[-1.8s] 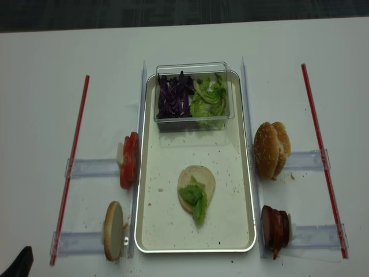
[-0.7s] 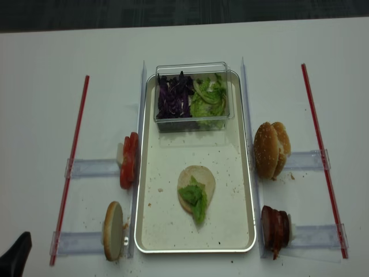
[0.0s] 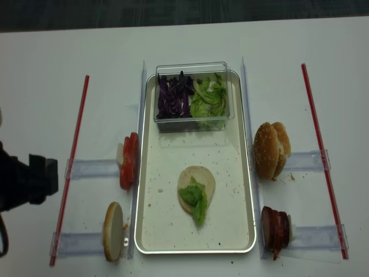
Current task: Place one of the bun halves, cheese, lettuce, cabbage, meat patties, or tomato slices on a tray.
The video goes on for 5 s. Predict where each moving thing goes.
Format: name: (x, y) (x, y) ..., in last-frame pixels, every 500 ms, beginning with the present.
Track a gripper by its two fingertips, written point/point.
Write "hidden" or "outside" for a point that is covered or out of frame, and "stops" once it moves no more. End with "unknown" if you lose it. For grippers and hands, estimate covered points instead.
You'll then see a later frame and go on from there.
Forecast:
robot's left gripper: outside/(29, 167) (24, 137)/(54, 135) (43, 157)/(69, 153) (54, 152)/(80, 148) (86, 128)/(112, 129) (121, 138)/(148, 141) (123, 142)/(149, 145) (125, 149)/(148, 151) (127, 152)/(148, 154) (131, 151)/(146, 152) (126, 149)/(136, 150)

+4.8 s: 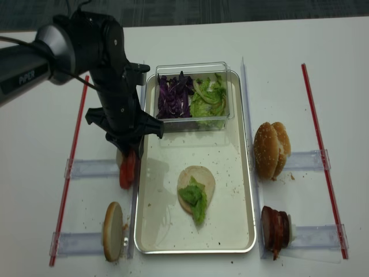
red tomato slice: (133, 157) (133, 157) (132, 154) (133, 140) (142, 123) (156, 120) (173, 114) (191, 107) (198, 121) (200, 153) (200, 171)
robot's left gripper: (126, 149)/(139, 150) (128, 149)/(134, 150) (127, 148)/(129, 148) (129, 130)/(131, 130) (132, 117)/(133, 117) (156, 114)/(158, 115) (190, 105)/(191, 105) (205, 100)/(206, 100) (213, 107)/(214, 107) (218, 157)/(219, 157) (213, 165)/(214, 165)

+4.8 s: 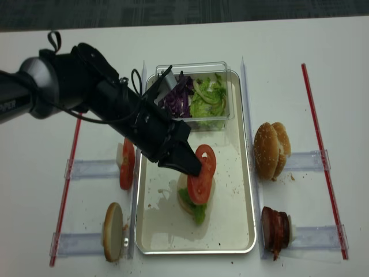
red tomato slice: (201, 174) (197, 167) (198, 174) (198, 187) (195, 185) (196, 184) (196, 183) (200, 183) (201, 184) (200, 185) (199, 187)
robot's left gripper: (218, 166)/(219, 166) (213, 160)/(214, 160) (215, 165)/(216, 165) (215, 179)/(216, 179) (211, 176)/(212, 175) (211, 175)/(212, 175) (212, 174)/(213, 173) (214, 173)/(215, 172) (214, 176)/(215, 176) (214, 176)/(215, 176) (209, 180)/(220, 172)

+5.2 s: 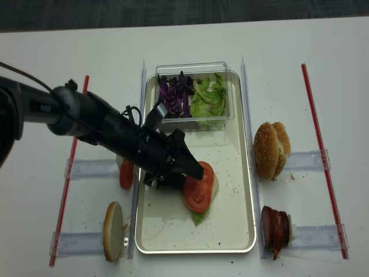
robot's left gripper: (208, 181)/(221, 171) (208, 181)/(223, 169) (206, 172)/(223, 160) (203, 156)/(221, 146) (202, 152)/(220, 143) (168, 111)/(190, 107) (99, 92)/(122, 87) (30, 104)/(58, 103) (16, 104)/(45, 104) (9, 92)/(39, 92) outside/(17, 110)

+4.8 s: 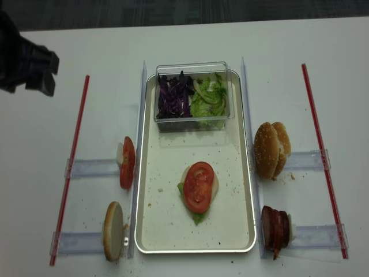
robot's left gripper: outside/(23, 89) outside/(3, 143) outside outside/(3, 245) outside/(6, 262) outside/(8, 253) outside outside stops

